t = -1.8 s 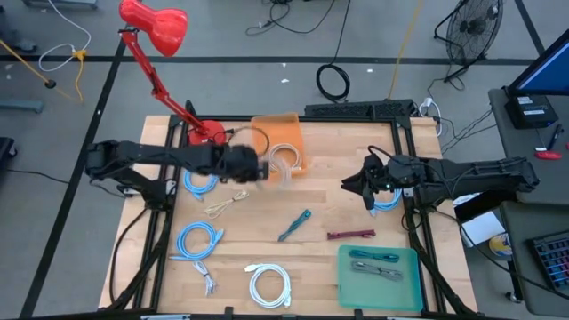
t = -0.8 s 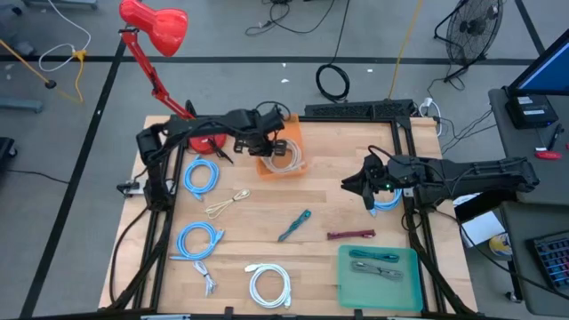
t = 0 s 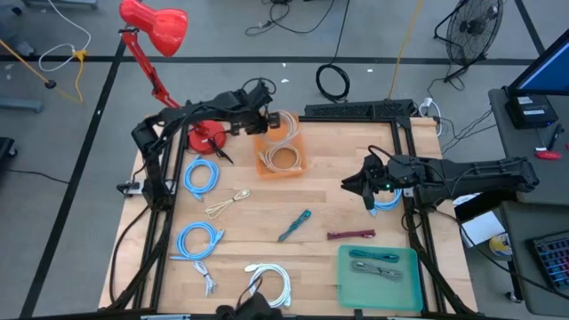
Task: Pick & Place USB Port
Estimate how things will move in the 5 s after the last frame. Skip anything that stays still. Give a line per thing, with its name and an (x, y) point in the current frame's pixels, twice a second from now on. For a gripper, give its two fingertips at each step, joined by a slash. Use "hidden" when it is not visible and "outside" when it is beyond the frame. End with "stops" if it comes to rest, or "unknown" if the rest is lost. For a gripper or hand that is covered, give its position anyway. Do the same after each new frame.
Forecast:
robot's left gripper: (264, 132)/(267, 131) (268, 139)/(270, 138) (264, 137)/(266, 137) (261, 135)/(263, 134) (261, 133)/(268, 131) (263, 133)/(269, 132) (287, 128)/(287, 128) (290, 128)/(290, 128) (293, 123)/(293, 123) (292, 123)/(292, 123) (287, 124)/(287, 124)

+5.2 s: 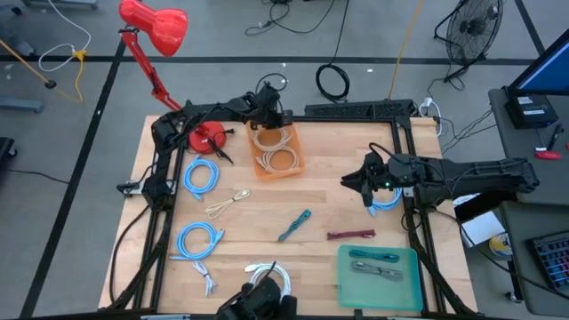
robot's left gripper: (284, 125)/(284, 125) (292, 126)/(292, 126) (284, 153)/(284, 153) (267, 160)/(267, 160) (265, 158)/(265, 158) (269, 149)/(269, 149) (271, 143)/(271, 143) (273, 143)/(273, 143) (272, 140)/(272, 140) stops

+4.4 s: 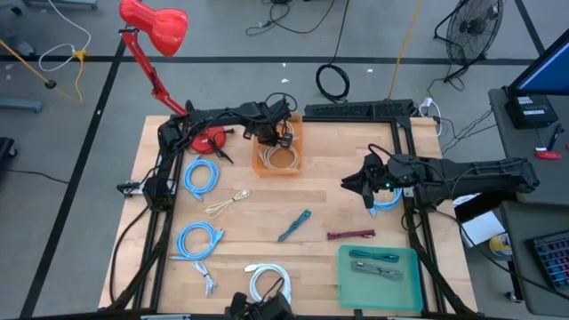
robot's left gripper: (272, 139)/(272, 139) (272, 138)/(272, 138) (272, 135)/(272, 135) (271, 133)/(271, 133) (272, 134)/(272, 134) (271, 126)/(271, 126) (273, 128)/(273, 128) (275, 131)/(275, 131) (276, 139)/(276, 139) stops

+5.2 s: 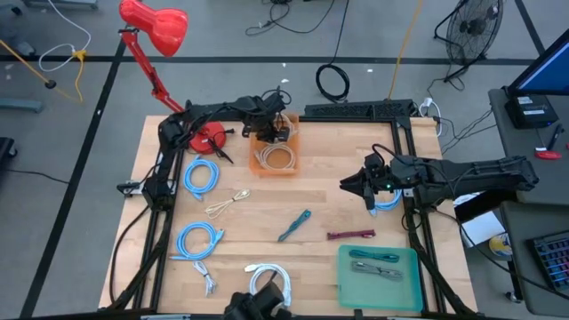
robot's left gripper: (272, 140)/(272, 140) (270, 135)/(270, 135) (267, 135)/(270, 136) (264, 136)/(266, 137) (269, 130)/(269, 130) (284, 145)/(284, 145) (276, 147)/(276, 147) (274, 147)/(274, 147) stops

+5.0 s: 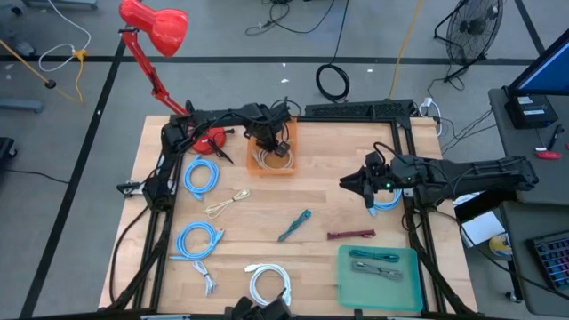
robot's left gripper: (272, 149)/(272, 149) (273, 146)/(273, 146) (271, 141)/(271, 141) (272, 146)/(272, 146) (271, 144)/(271, 144) (271, 139)/(271, 139) (271, 135)/(271, 135) (272, 131)/(272, 131) (272, 131)/(272, 131) (272, 138)/(272, 138) (273, 139)/(273, 139)

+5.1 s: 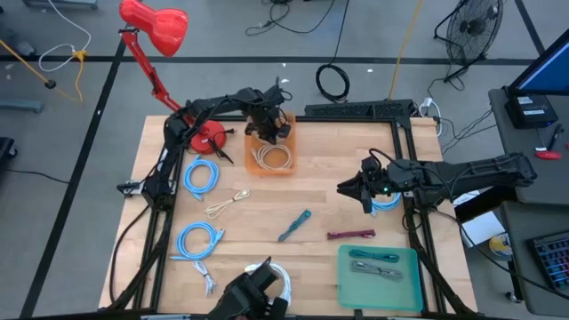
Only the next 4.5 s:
robot's left gripper: (273, 139)/(273, 139) (272, 141)/(272, 141) (271, 141)/(271, 141) (274, 137)/(274, 137) (282, 126)/(282, 126) (293, 98)/(293, 98) (289, 132)/(289, 132) (277, 192)/(277, 192) (259, 195)/(259, 195) (252, 182)/(252, 182)
robot's right gripper: (337, 190)/(338, 186) (337, 190)/(338, 186) (337, 190)/(338, 186) (337, 191)/(338, 188) (338, 194)/(338, 190) (338, 194)/(338, 190) (337, 191)/(338, 188) (337, 176)/(338, 174) (336, 172)/(337, 170) (327, 183)/(327, 180)

